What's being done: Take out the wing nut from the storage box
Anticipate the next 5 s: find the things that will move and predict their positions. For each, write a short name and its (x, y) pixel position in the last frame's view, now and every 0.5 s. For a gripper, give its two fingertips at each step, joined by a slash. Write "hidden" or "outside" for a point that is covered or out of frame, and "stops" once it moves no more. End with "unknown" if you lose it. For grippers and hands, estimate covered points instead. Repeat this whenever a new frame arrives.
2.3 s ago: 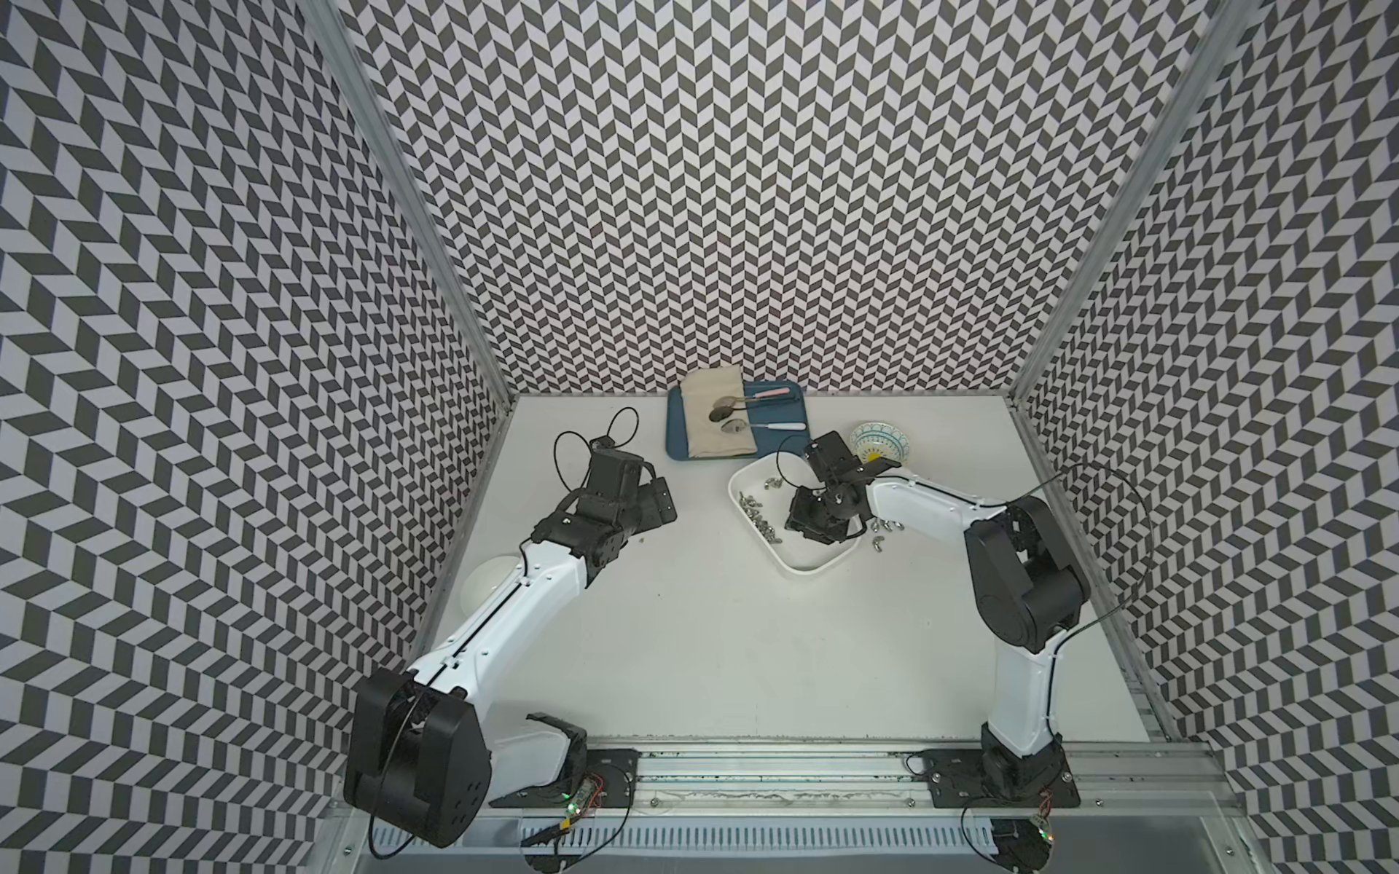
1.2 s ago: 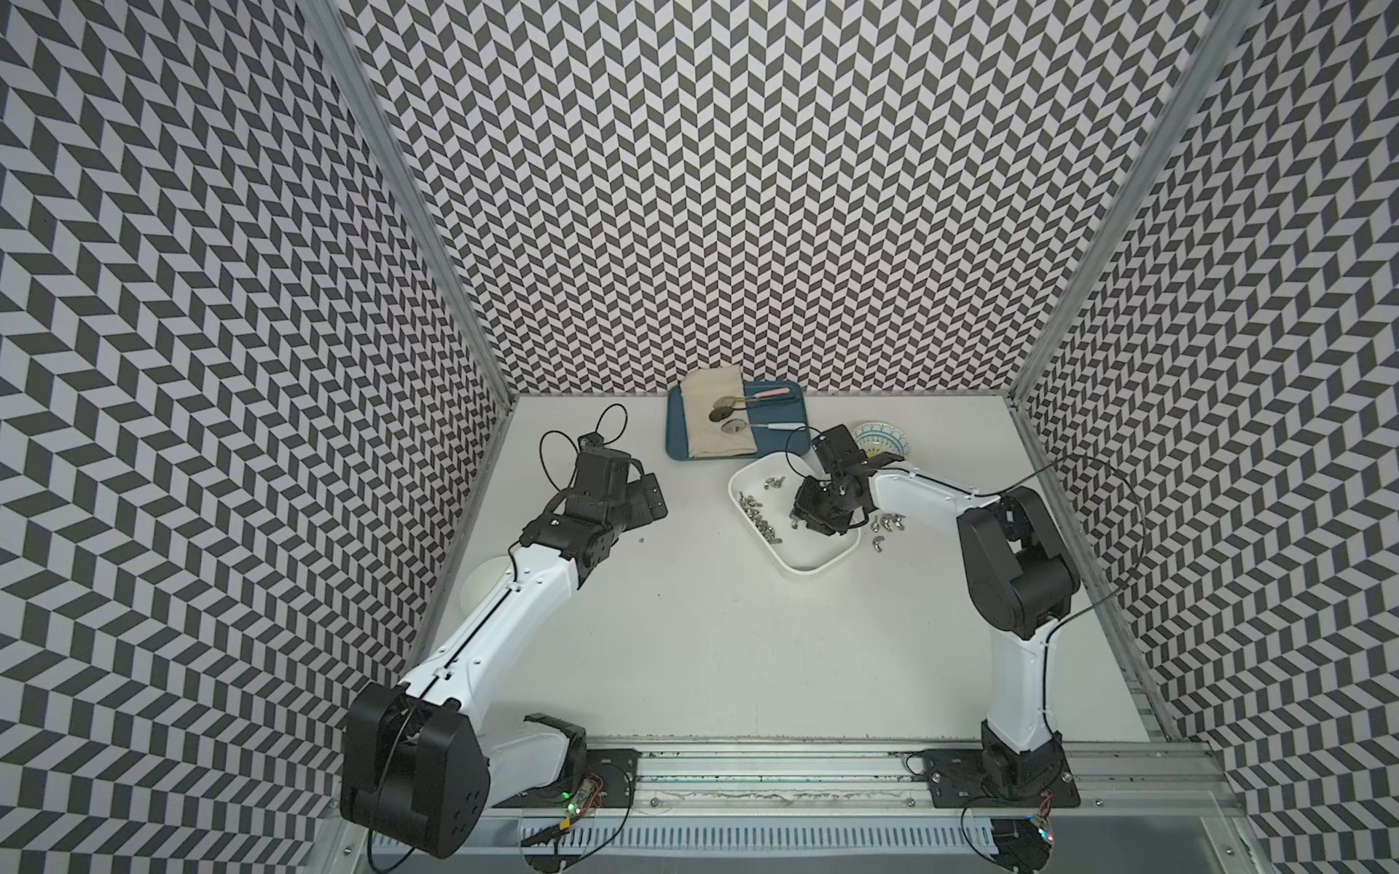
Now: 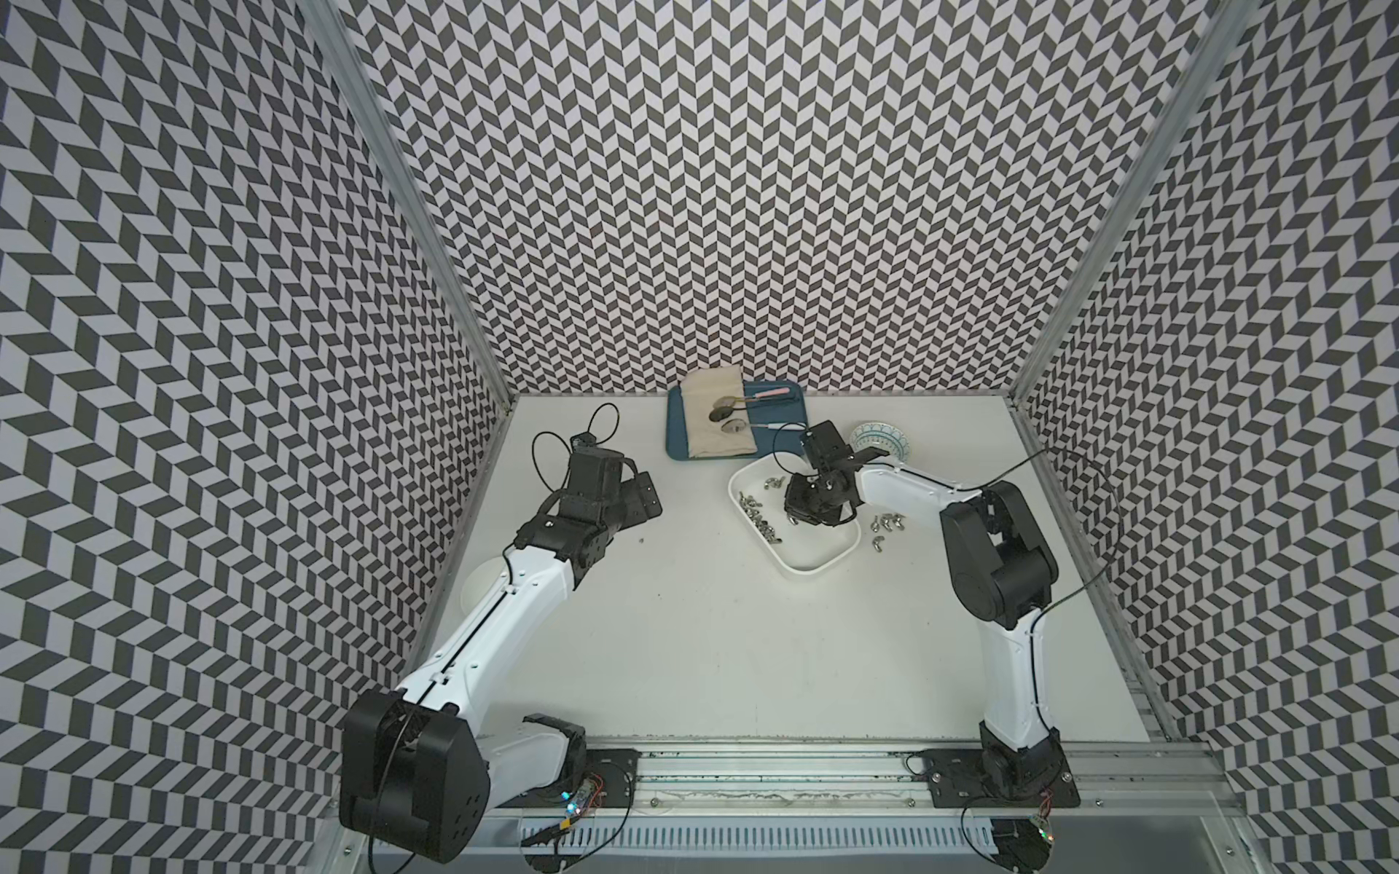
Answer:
metal wing nut: (796, 520) (796, 518) hidden (905, 548) (893, 546) stops
robot's right gripper: (789, 514)/(793, 515) (789, 506)/(791, 507) (884, 508)/(886, 510) (905, 543)/(907, 544) (890, 542)/(892, 543) (885, 533)/(891, 537) (820, 458)/(829, 461) (764, 483)/(775, 484) (777, 484)/(790, 488) stops

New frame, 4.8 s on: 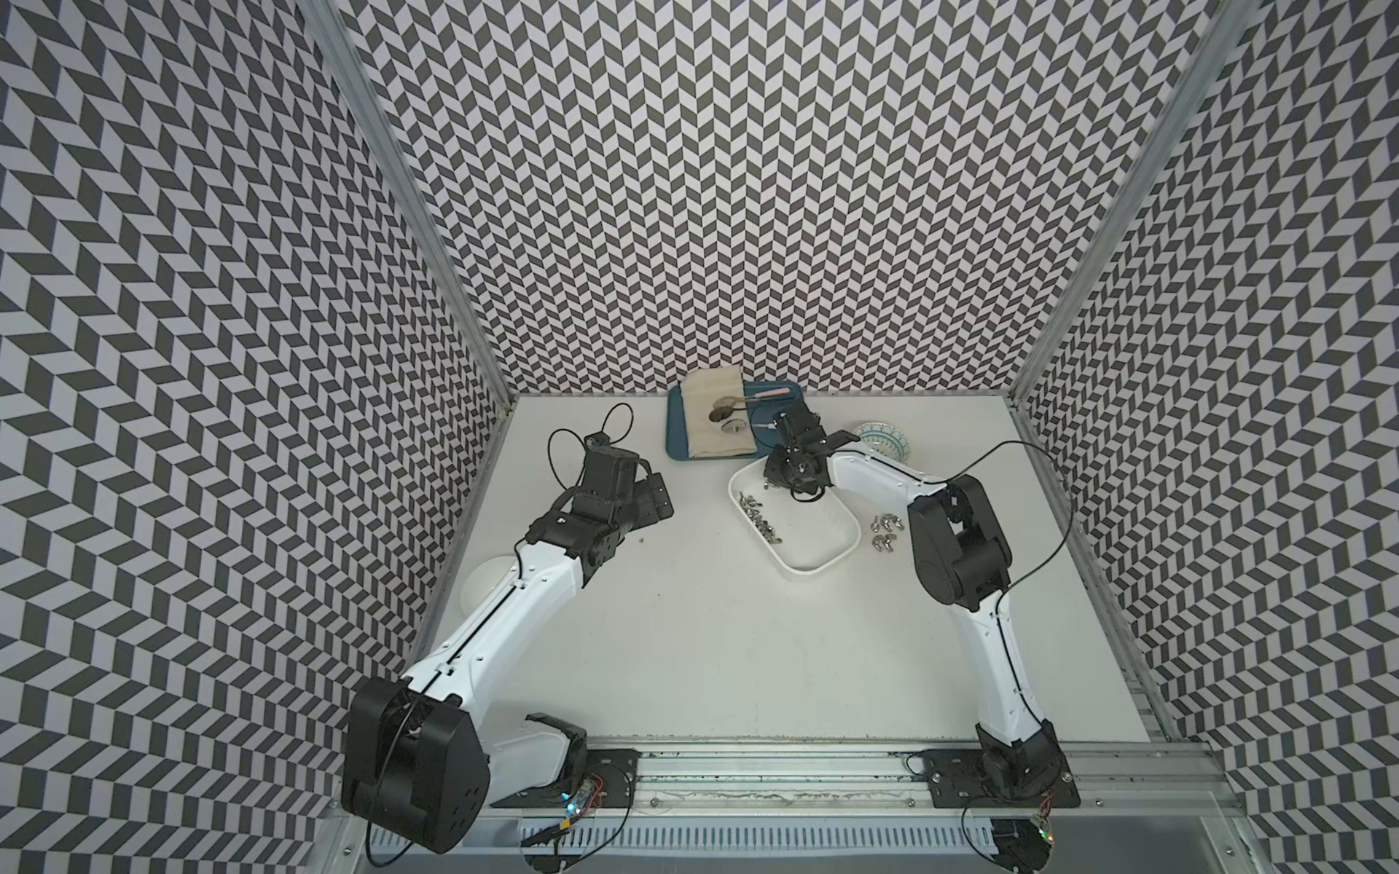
metal wing nut: (769, 485) (769, 485) (772, 492) (780, 511) (785, 522) (785, 522) hidden hidden hidden hidden hidden
robot's right gripper: (775, 473)/(784, 476) (779, 477)/(782, 479) (782, 481)/(782, 481) (784, 492)/(784, 492) (786, 509)/(794, 510) (777, 504)/(785, 505) (777, 522)/(785, 523) (774, 519)/(784, 519) (770, 511)/(781, 512) (768, 508)/(780, 508) (772, 503)/(774, 503)

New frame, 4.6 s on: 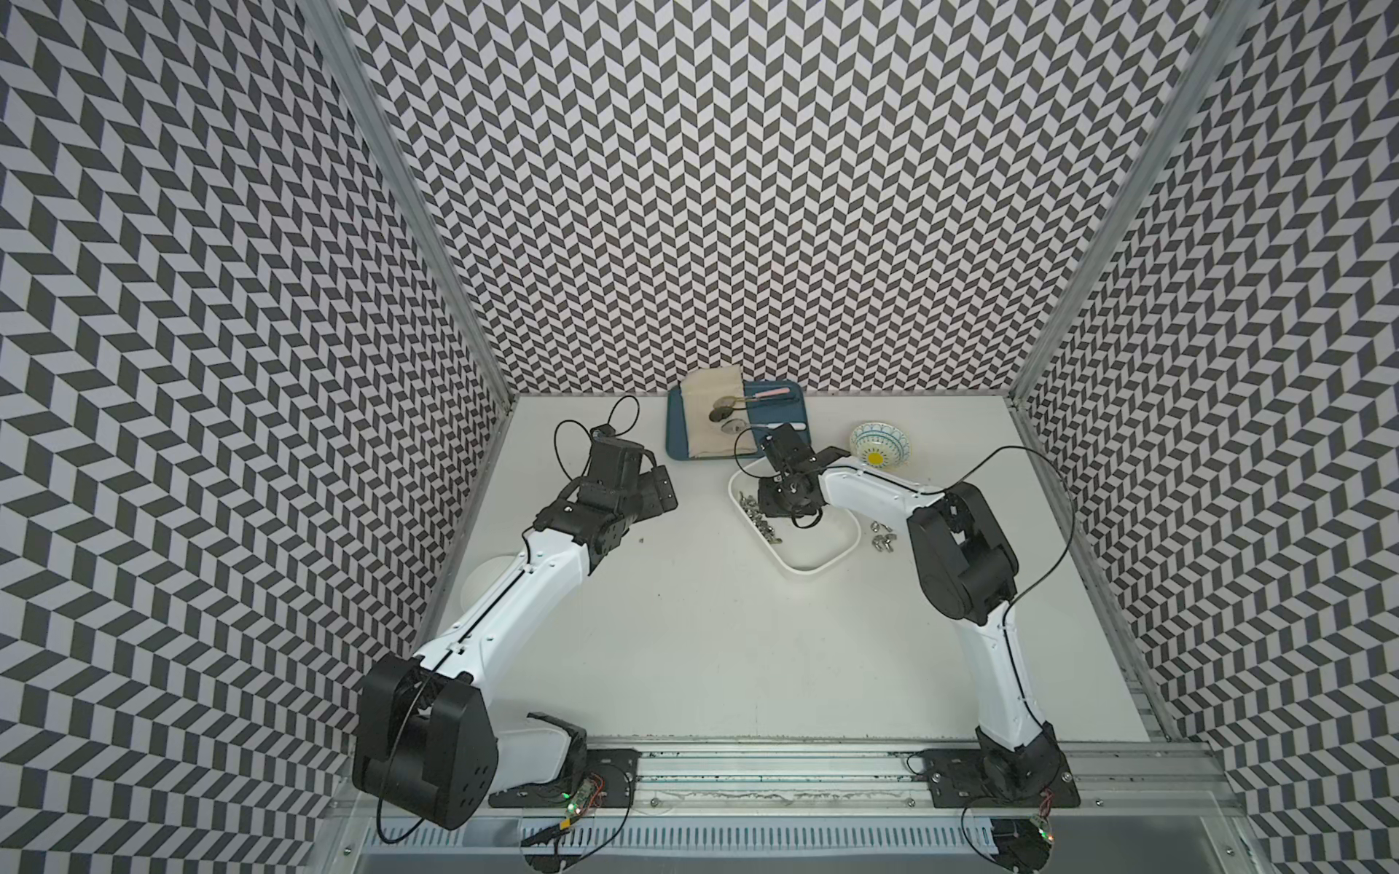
robot's right gripper: (768, 506)/(779, 506) (772, 502)/(773, 502) (783, 474)/(785, 474) (901, 505)/(903, 506) (913, 539)/(914, 540) (902, 542)/(903, 543) (892, 511)/(902, 516) (790, 482)/(801, 482) (785, 511)/(796, 511) stops

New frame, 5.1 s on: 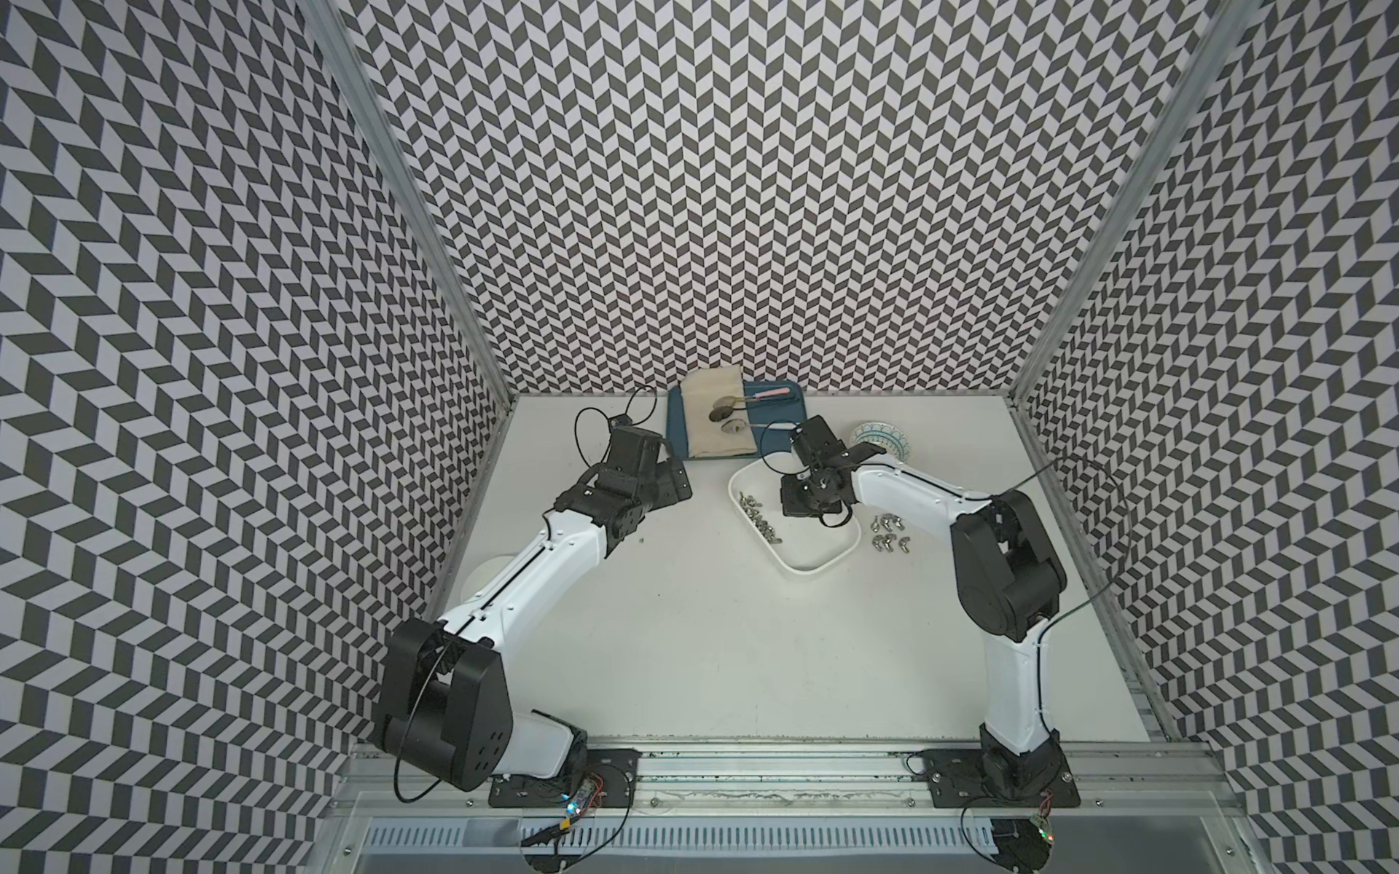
robot's right gripper: (792, 506)/(794, 506) (878, 510)/(880, 511) (883, 561)/(885, 561) (877, 561)/(885, 563) (857, 494)/(869, 496) (755, 485)/(767, 483) (751, 502)/(762, 500) (750, 505)/(758, 503) (767, 495)/(769, 495) (757, 487)/(765, 486) (745, 491)/(753, 491)

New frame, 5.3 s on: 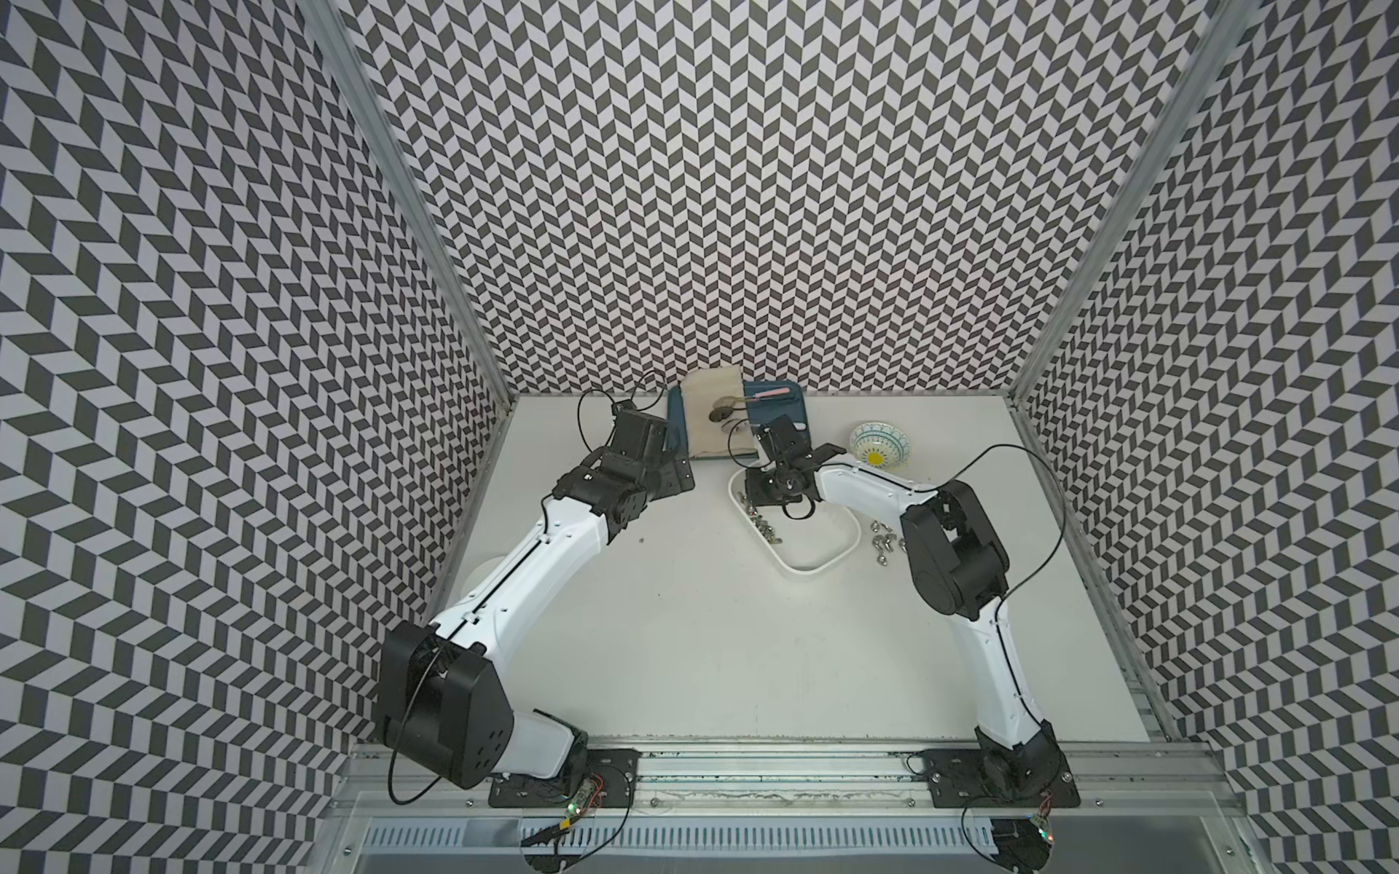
robot's right gripper: (748, 493)/(757, 493) (750, 494)/(754, 494) (763, 488)/(765, 489) (796, 460)/(797, 460) (876, 539)/(877, 539) (901, 558)/(902, 558) (895, 556)/(897, 556) (888, 556)/(895, 558) (864, 492)/(874, 495) (760, 491)/(770, 490) (749, 501)/(759, 499)

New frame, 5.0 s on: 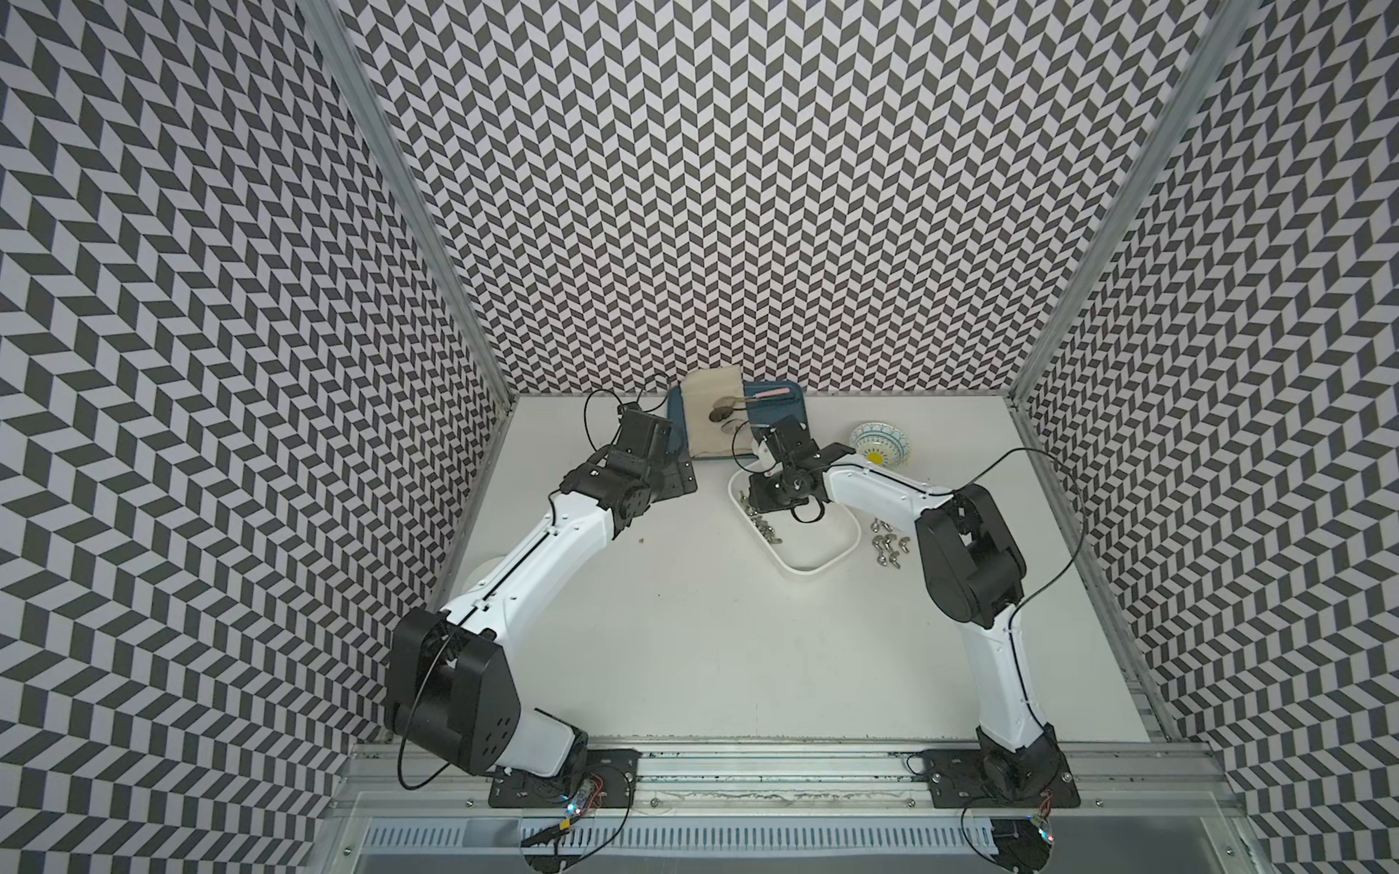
metal wing nut: (743, 498) (743, 498) hidden hidden hidden hidden hidden hidden hidden hidden (907, 562)
robot's right gripper: (750, 501)/(760, 499) (739, 495)/(749, 495) (746, 489)/(754, 489) (771, 484)/(779, 484) (767, 479)/(777, 480) (768, 482)/(777, 483) (771, 482)/(774, 483) (783, 467)/(786, 468) (880, 505)/(883, 506) (913, 550)/(916, 552) (913, 559)/(916, 561)

